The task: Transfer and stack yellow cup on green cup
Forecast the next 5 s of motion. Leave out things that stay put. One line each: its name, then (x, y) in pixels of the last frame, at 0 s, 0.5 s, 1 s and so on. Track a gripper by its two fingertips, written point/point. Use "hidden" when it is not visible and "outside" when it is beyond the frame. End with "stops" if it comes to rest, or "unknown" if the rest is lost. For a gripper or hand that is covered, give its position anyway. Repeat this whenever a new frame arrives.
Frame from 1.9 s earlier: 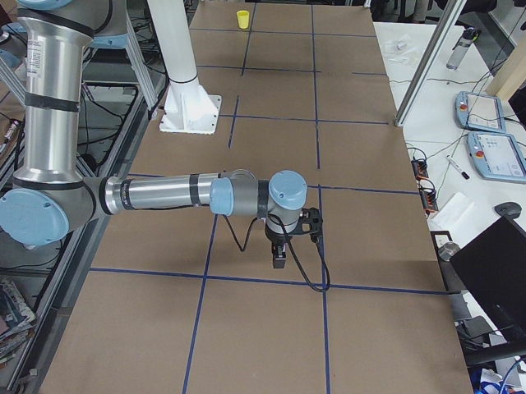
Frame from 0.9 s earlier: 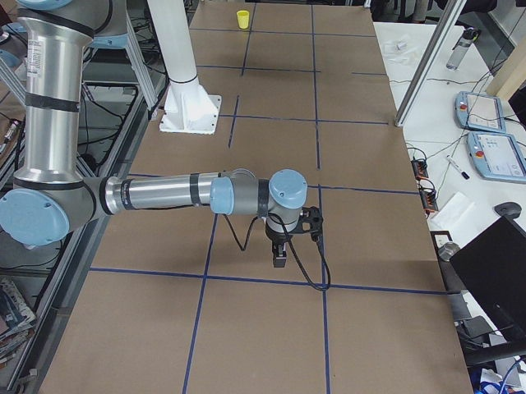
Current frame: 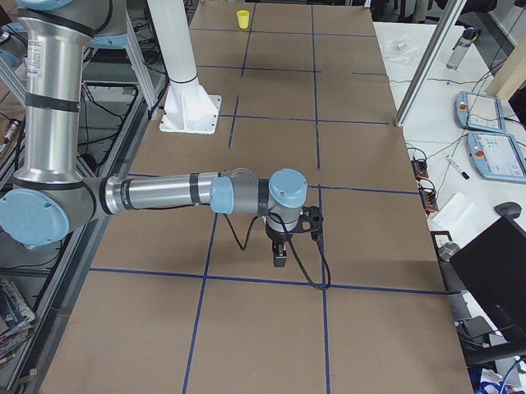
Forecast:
robot's left gripper: outside (295, 6)/(298, 16) (277, 17)/(284, 26) (258, 17)/(269, 24) (245, 16)/(258, 19) (239, 19)/(253, 18) (239, 21)/(252, 19) (237, 25)/(250, 23) (232, 27)/(245, 25) stops
robot's right gripper: (275, 234)/(277, 262) (275, 233)/(277, 261) (275, 234)/(277, 262) (275, 234)/(277, 262) (275, 234)/(277, 262) (277, 232)/(279, 259) (278, 226)/(282, 254) stops

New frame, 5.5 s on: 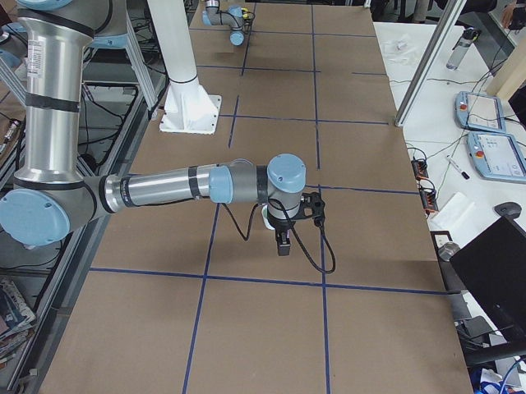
yellow cup: (244, 16) (244, 15) (244, 13) (246, 10) (254, 4) hidden hidden hidden hidden hidden (357, 15)
robot's left gripper: (232, 20)/(245, 19) (232, 19)/(245, 18) (233, 17)/(245, 17) (235, 10)/(244, 10) outside outside outside outside outside outside (358, 19)/(357, 26)
robot's right gripper: (278, 224)/(282, 251) (278, 224)/(282, 251) (279, 222)/(282, 249) (279, 220)/(283, 247) (279, 220)/(283, 247) (279, 220)/(283, 247) (280, 219)/(284, 246) (281, 218)/(286, 244) (285, 213)/(290, 240) (300, 193)/(308, 219) (323, 158)/(330, 181)

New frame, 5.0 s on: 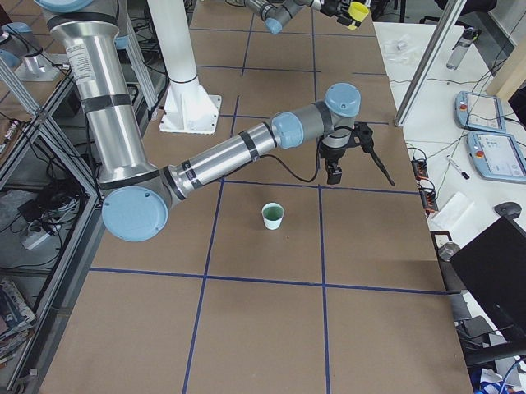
yellow cup: (357, 15) hidden hidden hidden (322, 76) (322, 76) (321, 76) (321, 76) (321, 76) (323, 75) (325, 74)
robot's left gripper: (358, 19)/(358, 26) (346, 48)/(347, 54) (335, 64)/(337, 71) (328, 73)/(330, 81) (324, 77)/(325, 85) stops
robot's right gripper: (323, 159)/(330, 182) (331, 127)/(335, 148) (338, 99)/(339, 119) (343, 73)/(344, 90) (339, 60)/(340, 75) (328, 66)/(330, 79) (323, 73)/(325, 84) (321, 74)/(323, 84) (320, 76)/(322, 82) (323, 79)/(323, 79) (325, 77)/(326, 77)

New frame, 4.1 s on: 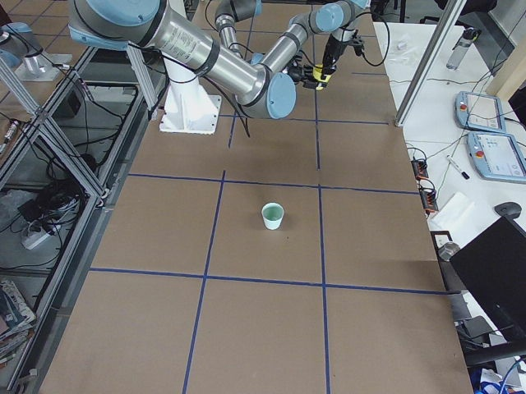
yellow cup: (321, 76) (323, 75) (325, 73) (337, 68) (350, 62) (350, 73) (340, 99) (324, 124) (306, 149) (291, 171) (282, 189)
robot's left gripper: (324, 77)/(325, 85) (323, 77)/(324, 86) (322, 75)/(323, 87) (321, 76)/(322, 88) (327, 71)/(327, 84) (345, 57)/(344, 71) (355, 44)/(351, 57) (348, 34)/(345, 47) (330, 20)/(329, 30) (320, 14)/(320, 23) (319, 14)/(320, 23)
robot's right gripper: (321, 77)/(322, 81) (323, 79)/(323, 79) (327, 75)/(327, 76) (342, 56)/(342, 56) (356, 53)/(356, 54) (356, 74)/(356, 75) (345, 102)/(345, 102) (332, 125)/(332, 126) (312, 148)/(312, 148) (290, 184)/(290, 185) (282, 202)/(282, 203)

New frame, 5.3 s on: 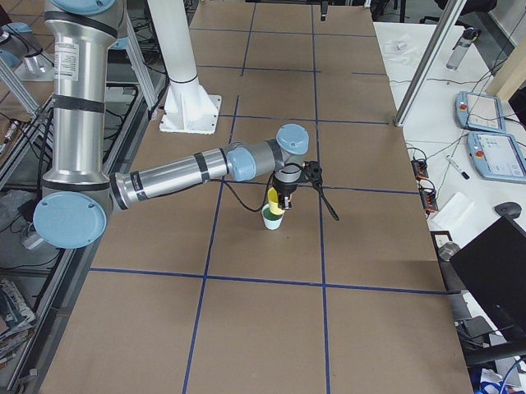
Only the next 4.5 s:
robot's left gripper: (319, 14)/(319, 23) (319, 14)/(319, 22) (319, 14)/(319, 23) (319, 14)/(318, 23) (320, 5)/(317, 13) outside outside stops
robot's right gripper: (281, 206)/(281, 206) (278, 207)/(279, 208) (280, 203)/(282, 210) (283, 195)/(287, 216) (286, 206)/(292, 231) (272, 227)/(276, 254) (270, 232)/(272, 260) (273, 230)/(275, 258) stops

